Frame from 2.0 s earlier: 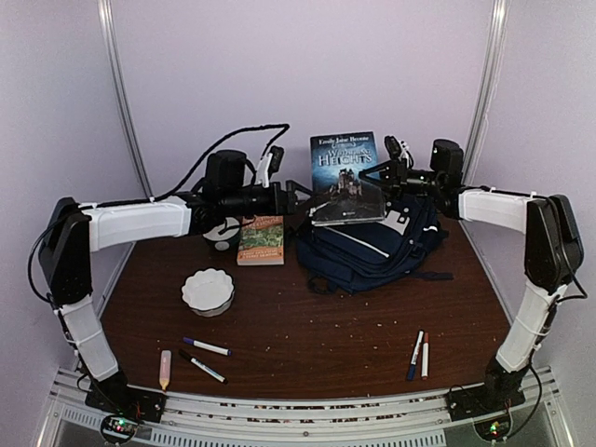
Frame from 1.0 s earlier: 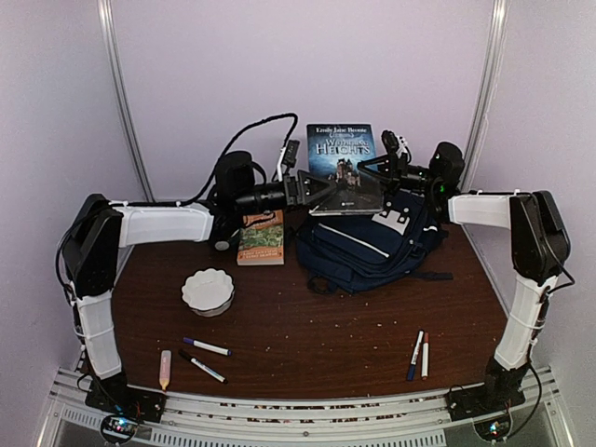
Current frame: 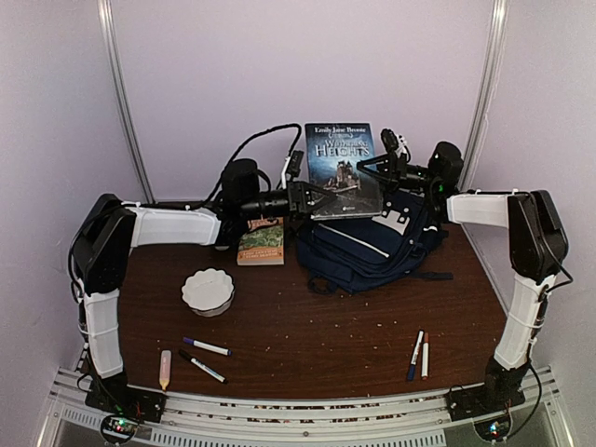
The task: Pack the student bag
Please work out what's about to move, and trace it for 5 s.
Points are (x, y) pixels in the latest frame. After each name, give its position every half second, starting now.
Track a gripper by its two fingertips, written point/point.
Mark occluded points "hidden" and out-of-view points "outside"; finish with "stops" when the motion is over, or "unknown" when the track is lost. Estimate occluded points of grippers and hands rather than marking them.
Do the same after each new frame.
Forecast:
dark blue Wuthering Heights book: (343, 171) (330, 187) (285, 191) (247, 197) (248, 203) (257, 206) (298, 250) (338, 269) (358, 248) (362, 244) (356, 250)
left gripper: (336, 197)/(333, 195) (320, 212)/(318, 210) (277, 214)/(274, 212) (241, 219)/(238, 217) (240, 223)/(237, 221) (246, 224)/(243, 223) (280, 263)/(276, 264) (321, 276)/(317, 279) (343, 252)/(340, 257) (350, 246)/(346, 251) (349, 246)/(346, 252)
right gripper: (357, 166)/(360, 166) (379, 171)/(383, 179) (366, 226)/(373, 232) (356, 270)/(367, 275) (360, 269)/(365, 272) (361, 254)/(366, 257) (374, 226)/(378, 229) (385, 213)/(390, 215) (388, 213)/(392, 216) stops

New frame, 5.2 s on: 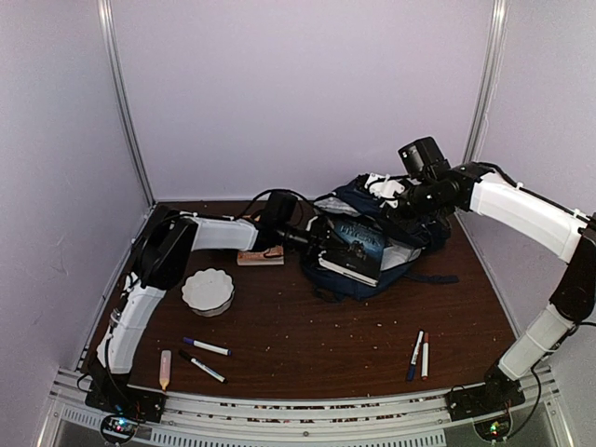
dark blue Wuthering Heights book: (353, 250) (349, 244) (347, 251) (352, 254) (357, 258) (358, 259) (360, 259) (361, 259) (366, 263) (371, 269) (372, 261)
navy backpack: (373, 238) (374, 238) (375, 239) (376, 240) (377, 241) (378, 241) (379, 241) (378, 242) (377, 246) (375, 251) (375, 252)
left gripper: (348, 245)/(345, 250) (340, 235)/(335, 240) (328, 246)/(319, 254) (332, 231)/(321, 239) (337, 213)/(326, 222) (347, 229)/(339, 234) (352, 224)/(347, 228) (355, 214)/(351, 216) (355, 207)/(353, 210) stops
right gripper: (387, 218)/(392, 221) (390, 214)/(395, 217) (392, 217)/(397, 220) (400, 221)/(405, 224) (409, 225)/(414, 228) (410, 227)/(414, 230) (408, 221)/(417, 228) (398, 231)/(412, 240) (376, 274)/(390, 282) (369, 283)/(384, 289) (364, 282)/(383, 287)

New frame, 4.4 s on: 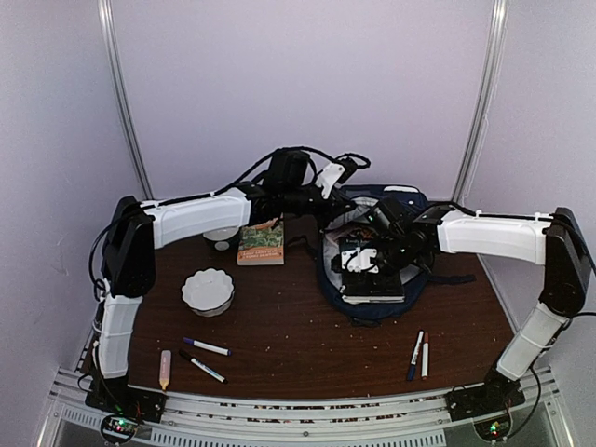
dark blue Wuthering Heights book: (371, 270) (372, 262) (373, 254) (375, 243) (377, 235) hidden hidden hidden hidden hidden hidden
left gripper: (357, 205)/(354, 208) (356, 207)/(353, 209) (356, 208)/(353, 211) (356, 209)/(353, 212) (356, 213)/(351, 217) (340, 221)/(327, 229) (300, 210)/(290, 217) (271, 223)/(264, 228) (263, 234)/(258, 240) (260, 239)/(256, 246) (257, 243)/(255, 251)
right gripper: (370, 283)/(385, 289) (365, 282)/(383, 287) (360, 281)/(382, 286) (361, 275)/(385, 280) (370, 272)/(392, 276) (384, 270)/(401, 271) (363, 233)/(384, 237) (316, 242)/(328, 245) (300, 250)/(311, 254) (289, 250)/(299, 255) (280, 248)/(289, 253)

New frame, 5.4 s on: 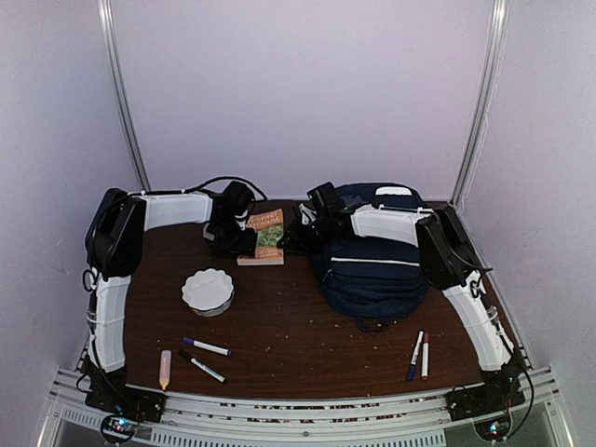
navy backpack: (375, 252) (376, 252) (378, 252) (382, 253) (385, 255) (386, 255) stops
orange Treehouse book: (261, 237) (261, 237) (268, 241) (282, 258) (288, 265) (289, 266) (289, 266) (289, 266) (289, 266) (292, 265) (301, 259)
left gripper: (256, 248)/(253, 256) (252, 248)/(250, 256) (255, 249)/(249, 258) (270, 275)/(261, 289) (259, 249)/(252, 259) (269, 244)/(262, 250) (270, 255)/(264, 262) (271, 264)/(263, 269) (278, 266)/(263, 275) (283, 261)/(266, 276) (291, 242)/(279, 259)
right gripper: (277, 245)/(286, 250) (276, 258)/(285, 263) (284, 263)/(293, 269) (306, 278)/(316, 282) (305, 238)/(314, 241) (302, 244)/(312, 250) (305, 264)/(315, 268) (308, 269)/(318, 272) (309, 270)/(319, 272) (312, 270)/(321, 272) (319, 269)/(327, 271)

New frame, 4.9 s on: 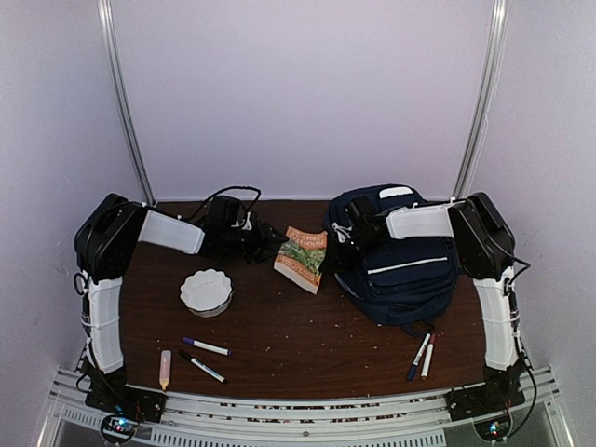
orange Treehouse book: (302, 259) (297, 264) (298, 261) (299, 216) (300, 171) (305, 162) (307, 161) (321, 166) (348, 175) (403, 191) (459, 207)
left gripper: (289, 238)/(277, 256) (303, 265)/(288, 281) (299, 268)/(291, 277) (298, 229)/(293, 232) (298, 189)/(296, 187) (305, 179)/(302, 177) (306, 178)/(304, 176) (305, 189)/(302, 187) (303, 209)/(298, 208) (314, 222)/(309, 228) (324, 236)/(319, 248)
right gripper: (319, 269)/(327, 271) (318, 270)/(326, 272) (315, 273)/(324, 274) (341, 207)/(349, 206) (365, 143)/(372, 143) (345, 160)/(355, 174) (332, 150)/(344, 166) (336, 150)/(345, 161) (359, 161)/(363, 162) (408, 178)/(413, 178) (458, 195)/(463, 194)

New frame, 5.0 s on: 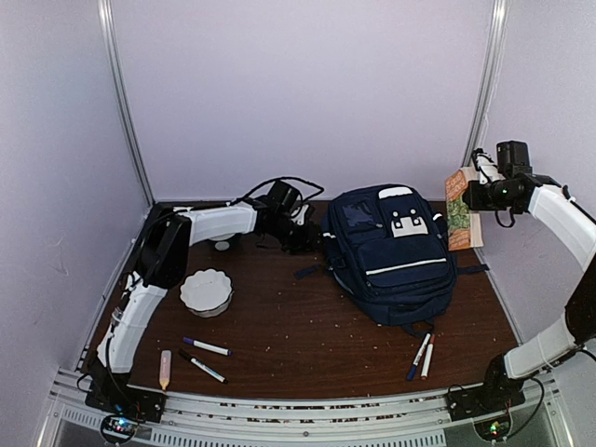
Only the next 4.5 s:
navy backpack: (389, 255) (389, 255) (358, 256) (338, 258) (335, 258) (335, 258) (335, 258) (335, 258) (337, 258) (342, 254)
orange Treehouse book: (463, 209) (460, 212) (458, 213) (453, 213) (449, 214) (448, 214) (448, 215) (448, 215) (451, 210) (428, 222)
left gripper: (325, 237)/(319, 250) (327, 241)/(323, 248) (293, 235)/(289, 241) (265, 228)/(259, 235) (316, 254)/(298, 264) (341, 298)/(326, 304) (347, 307)/(331, 313) (344, 308)/(336, 312) (345, 292)/(339, 295) (356, 218)/(351, 223)
right gripper: (462, 197)/(467, 196) (459, 200)/(464, 199) (457, 201)/(462, 200) (453, 201)/(458, 200) (450, 202)/(455, 201) (449, 202)/(454, 201) (449, 203)/(453, 202) (449, 204)/(454, 203) (454, 197)/(459, 196) (437, 206)/(441, 205)

